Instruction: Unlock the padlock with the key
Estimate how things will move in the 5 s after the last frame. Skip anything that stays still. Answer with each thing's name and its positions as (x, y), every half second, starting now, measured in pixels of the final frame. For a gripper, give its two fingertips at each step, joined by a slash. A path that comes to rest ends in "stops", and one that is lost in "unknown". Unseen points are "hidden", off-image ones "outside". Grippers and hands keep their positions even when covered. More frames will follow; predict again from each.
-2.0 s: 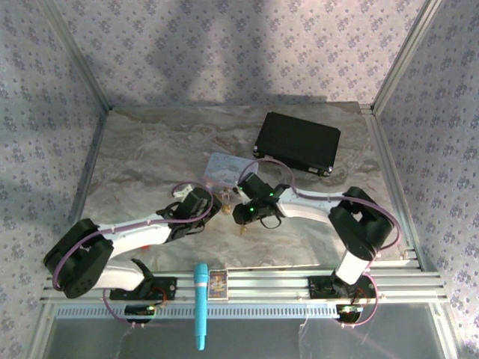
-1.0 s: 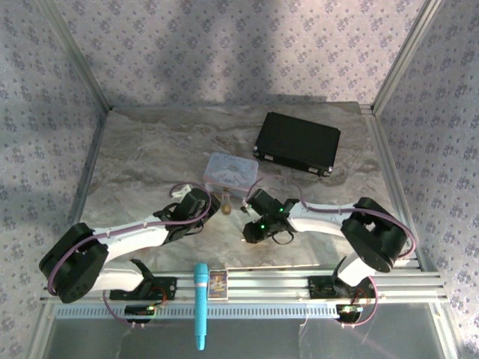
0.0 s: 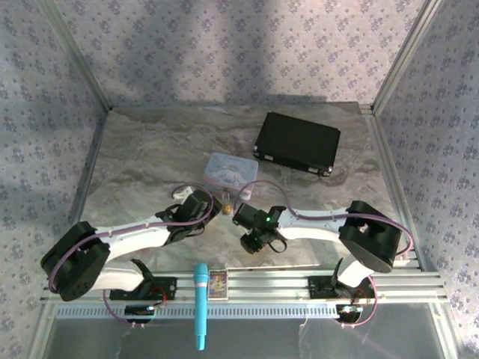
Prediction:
robot's left gripper: (207, 213)/(216, 204) (207, 215)/(215, 208) (218, 212)/(226, 204) (224, 200)/(230, 195) (232, 196)/(234, 194) (224, 187)/(225, 186) (227, 176)/(228, 176) (226, 173)/(226, 173) (227, 174)/(227, 174) (227, 175)/(227, 175) (211, 180)/(220, 171)
robot's right gripper: (248, 246)/(255, 240) (250, 241)/(250, 241) (248, 223)/(248, 223) (242, 207)/(242, 207) (238, 203)/(238, 203) (238, 195)/(254, 198) (230, 179)/(234, 179) (229, 181)/(229, 181) (229, 182)/(230, 181) (230, 181)/(230, 181) (237, 187)/(237, 187)

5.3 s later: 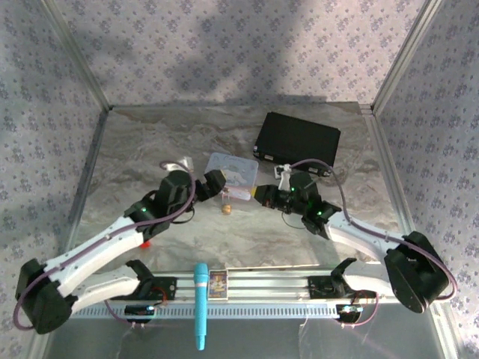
brass padlock: (226, 204) hidden hidden hidden hidden (236, 210) (239, 207) (243, 205) (246, 203) stops
robot's left gripper: (202, 186)/(221, 176) (214, 209)/(232, 205) (220, 205)/(232, 203) (222, 205)/(228, 203) (229, 206)/(234, 203) (236, 206)/(240, 202) (240, 204)/(243, 198) (240, 203)/(243, 198) (243, 203)/(246, 198) (245, 205)/(248, 200) (247, 206)/(250, 201)
robot's right gripper: (252, 192)/(253, 192) (261, 201)/(261, 201) (261, 200)/(261, 200) (261, 201)/(261, 201) (259, 209)/(259, 209) (253, 214)/(253, 214) (256, 214)/(256, 214) (257, 210)/(257, 210) stops

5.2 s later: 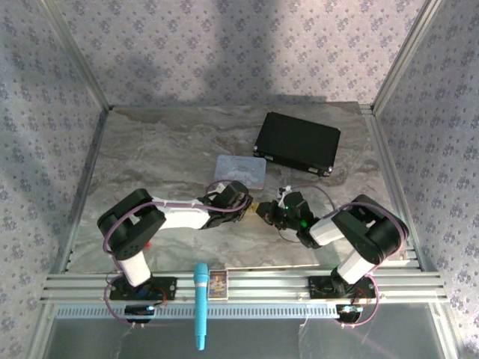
translucent blue plastic box: (239, 174) (241, 175) (242, 176) (243, 179) (243, 181) (242, 183) (241, 185) (239, 186) (237, 186) (230, 187) (225, 189)
brass padlock: (249, 206) (249, 207) (250, 208) (249, 209) hidden hidden hidden hidden (234, 214) (231, 215) (229, 216)
small key: (252, 207) hidden hidden hidden hidden hidden hidden hidden hidden (235, 217) (233, 218)
robot's left gripper: (247, 206)/(250, 201) (247, 206)/(250, 201) (248, 207)/(251, 202) (248, 210)/(251, 205) (245, 212)/(249, 207) (242, 213)/(245, 208) (239, 216)/(241, 211) (235, 214)/(238, 209) (235, 212)/(236, 210) (230, 215)/(231, 212) (226, 216)/(227, 214)
robot's right gripper: (254, 209)/(255, 209) (254, 209)/(255, 209) (254, 209)/(256, 211) (261, 207)/(273, 207) (257, 219)/(271, 206) (251, 225)/(258, 212) (243, 221)/(248, 212) (241, 217)/(243, 214) (241, 215)/(242, 214) (238, 218)/(238, 217) (235, 220)/(237, 219)

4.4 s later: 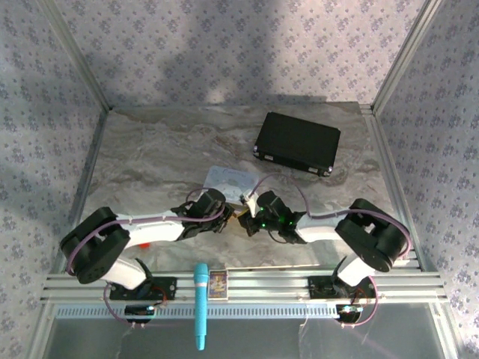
translucent blue plastic box: (231, 187) (226, 188) (222, 192) (221, 193) (217, 191) (216, 189) (215, 187) (215, 187) (214, 188) stops
small key: (236, 216) (233, 218) hidden hidden hidden hidden hidden hidden hidden hidden (222, 229)
robot's left gripper: (230, 215)/(232, 212) (226, 216)/(228, 214) (219, 217)/(221, 215) (215, 219)/(217, 217) (210, 218)/(214, 215) (204, 216)/(207, 215) (205, 220)/(213, 219) (204, 221)/(209, 221) (207, 223)/(211, 223) (210, 223)/(213, 223) (215, 222)/(218, 221)
robot's right gripper: (239, 217)/(239, 217) (235, 219)/(237, 219) (239, 210)/(255, 206) (235, 192)/(251, 193) (234, 189)/(245, 191) (234, 190)/(243, 191) (235, 188)/(243, 189) (234, 187)/(243, 189) (235, 188)/(244, 189) (236, 190)/(249, 190) (237, 209)/(251, 202)

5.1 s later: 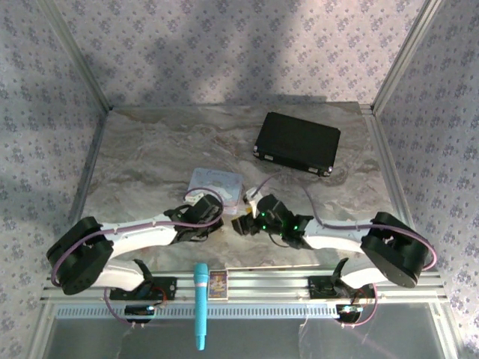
translucent blue plastic box: (215, 191) (215, 189) (214, 187) (214, 187) (213, 187) (210, 189) (207, 192) (201, 192) (200, 188) stops
brass padlock: hidden hidden (223, 219) (221, 219) (219, 220) (214, 223) (211, 225) (201, 228) hidden hidden hidden
small key: (222, 229) hidden hidden hidden hidden hidden (213, 233) (206, 235) hidden hidden hidden
robot's left gripper: (216, 222)/(218, 220) (217, 220)/(219, 219) (218, 220)/(220, 219) (216, 220)/(218, 218) (215, 220)/(216, 219) (213, 220)/(215, 219) (207, 225)/(209, 223) (199, 225)/(201, 224) (198, 222)/(202, 221) (201, 224)/(209, 225) (205, 223)/(219, 226)
robot's right gripper: (234, 219)/(247, 211) (225, 235)/(233, 227) (222, 230)/(228, 226) (223, 227)/(223, 227) (223, 226)/(223, 226) (223, 226)/(227, 224) (226, 215)/(235, 214) (224, 206)/(240, 204) (229, 204)/(245, 204) (231, 202)/(246, 203) (236, 201)/(252, 202)

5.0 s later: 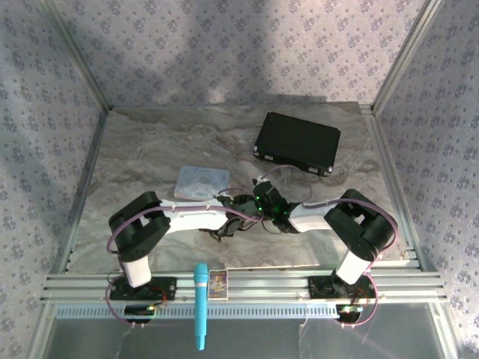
translucent blue plastic box: (202, 186) (203, 187) (203, 188) (204, 187) (204, 187) (203, 186) (202, 185) (201, 183) (203, 184) (209, 186) (218, 187)
brass padlock: hidden hidden (207, 218) (207, 220) (207, 219) (206, 218) (203, 216) (201, 213) (207, 213) (222, 213) (231, 213)
robot's left gripper: (205, 223)/(220, 226) (185, 206)/(212, 200) (175, 218)/(194, 207) (187, 220)/(203, 213) (192, 217)/(199, 214) (190, 215)/(196, 212) (183, 213)/(190, 210) (175, 213)/(182, 210) (174, 215)/(181, 212) (174, 187)/(195, 188) (203, 176)/(221, 189)
robot's right gripper: (237, 201)/(252, 202) (236, 208)/(258, 205) (214, 219)/(227, 213) (208, 225)/(223, 217) (209, 223)/(222, 216) (206, 223)/(222, 216) (204, 220)/(218, 213) (202, 221)/(215, 213) (208, 217)/(214, 214) (220, 219)/(226, 216) (239, 215)/(245, 214)

